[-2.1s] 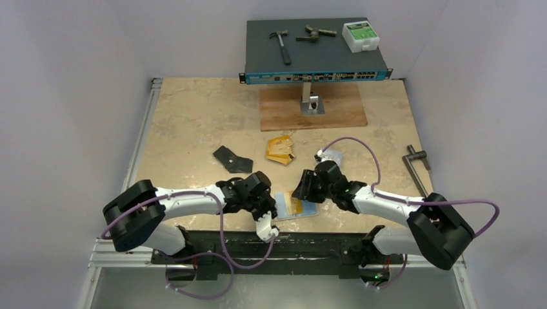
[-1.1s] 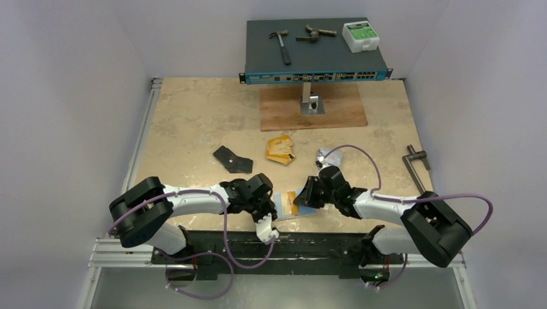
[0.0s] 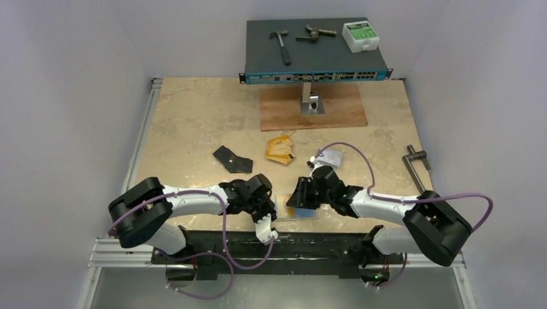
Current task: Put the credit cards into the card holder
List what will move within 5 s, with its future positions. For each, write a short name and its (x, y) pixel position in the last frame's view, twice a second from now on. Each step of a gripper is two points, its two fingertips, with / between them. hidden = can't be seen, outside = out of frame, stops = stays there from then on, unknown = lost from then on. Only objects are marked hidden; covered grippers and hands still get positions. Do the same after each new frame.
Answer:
robot's left gripper: (274, 205)/(272, 207) (274, 206)/(272, 207) (273, 204)/(269, 206) (287, 161)/(281, 173) (305, 152)/(303, 165) (304, 151)/(304, 164) (298, 153)/(298, 166) stops
robot's right gripper: (287, 203)/(293, 204) (283, 208)/(289, 208) (284, 203)/(293, 203) (324, 154)/(345, 164) (332, 153)/(352, 164) (333, 154)/(349, 163) (337, 158)/(347, 165) (342, 159)/(347, 163) (344, 159)/(346, 161) (346, 164)/(349, 166) (342, 161)/(352, 170)

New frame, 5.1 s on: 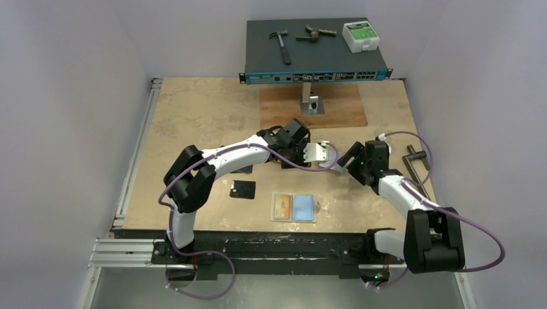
silver credit card with stripe: (333, 163) (332, 166) (330, 170) (328, 175) stops
silver credit card: (331, 158) (331, 158) (331, 158) (331, 158) (331, 158) (331, 158) (332, 159) (334, 162) (335, 165) stops
robot's left gripper: (294, 152)/(294, 164) (293, 153)/(294, 164) (293, 152)/(293, 164) (292, 152)/(293, 164) (301, 157)/(300, 168) (310, 151)/(310, 162) stops
robot's right gripper: (338, 161)/(352, 173) (334, 161)/(344, 173) (338, 167)/(343, 173) (339, 167)/(344, 174) (335, 163)/(344, 175) (333, 153)/(343, 163) (338, 157)/(344, 162) (344, 162)/(349, 168) (342, 158)/(353, 169) (337, 158)/(347, 168) (342, 165)/(348, 171)

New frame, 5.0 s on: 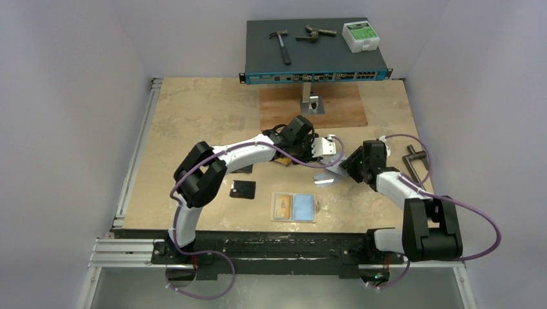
silver credit card: (338, 167) (336, 163) (334, 158) (327, 155) (290, 173) (265, 184) (264, 183) (268, 173) (277, 171) (288, 174) (303, 186)
robot's left gripper: (306, 149)/(307, 160) (306, 149)/(307, 159) (303, 146)/(305, 157) (283, 136)/(286, 150) (262, 169)/(262, 184) (257, 180)/(255, 195) (259, 187)/(259, 188) (264, 177)/(264, 177) (268, 171)/(268, 172) (266, 165)/(269, 173) (269, 194)/(269, 207)
robot's right gripper: (341, 164)/(348, 171) (346, 163)/(347, 165) (344, 158)/(345, 159) (328, 146)/(329, 146) (279, 166)/(279, 165) (264, 181)/(265, 180) (263, 177)/(263, 175) (276, 176)/(283, 167) (270, 166)/(274, 161) (283, 159)/(283, 159) (311, 197)/(312, 198)

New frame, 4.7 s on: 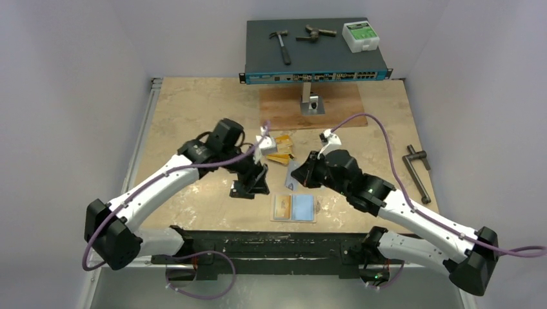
silver credit card: (292, 175) (310, 193) (319, 203) (319, 204) (318, 203) (317, 205) (317, 206) (314, 207) (318, 202) (320, 202) (322, 205)
robot's left gripper: (266, 177)/(270, 192) (272, 195)/(272, 206) (277, 192)/(277, 203) (276, 193)/(276, 203) (276, 193)/(276, 203) (276, 193)/(276, 203) (276, 194)/(276, 203) (277, 196)/(277, 205) stops
robot's right gripper: (292, 172)/(293, 172) (316, 198)/(317, 198) (319, 198)/(320, 198) (321, 198)/(322, 198) (317, 197)/(319, 197) (318, 200)/(319, 200) (318, 200)/(319, 200) (314, 201)/(315, 201) (315, 197)/(316, 197) (319, 198)/(320, 198) (321, 200)/(322, 200)

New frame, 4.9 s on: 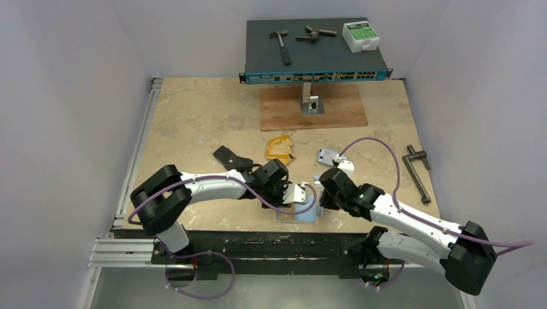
clear blue card holder: (297, 209) (297, 209) (296, 209) (296, 210) (296, 210) (296, 210) (296, 210) (296, 210) (292, 210) (286, 210) (285, 210)
gold credit card: (287, 208) (287, 208) (287, 208) (287, 209) (286, 209) (286, 209) (286, 209) (286, 209) (281, 209) (276, 209) (274, 209)
silver credit card: (322, 205) (322, 206) (322, 207) (322, 208) (322, 208) (320, 208) (319, 209) (315, 211) (307, 211) (299, 210) (292, 208)
robot's left gripper: (279, 198)/(278, 206) (279, 198)/(278, 206) (279, 198)/(278, 206) (279, 198)/(278, 206) (279, 198)/(278, 206) (279, 198)/(278, 206) (279, 198)/(278, 206) (279, 198)/(278, 206) (276, 199)/(275, 207) (273, 194)/(272, 202) (265, 186)/(265, 194)
robot's right gripper: (321, 200)/(322, 200) (320, 198)/(322, 198) (320, 201)/(322, 202) (320, 201)/(321, 201) (321, 202)/(323, 202) (320, 201)/(321, 201) (319, 202)/(320, 203) (317, 204)/(318, 205) (306, 206)/(307, 206) (298, 203)/(298, 203) (290, 200)/(291, 201)

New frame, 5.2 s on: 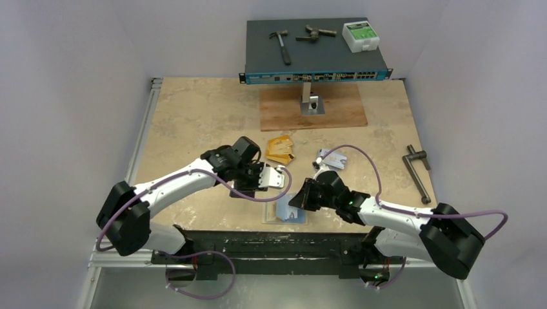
robot's left gripper: (258, 181)/(257, 189) (257, 203)/(248, 213) (272, 208)/(262, 215) (275, 209)/(267, 213) (276, 217)/(270, 221) stops

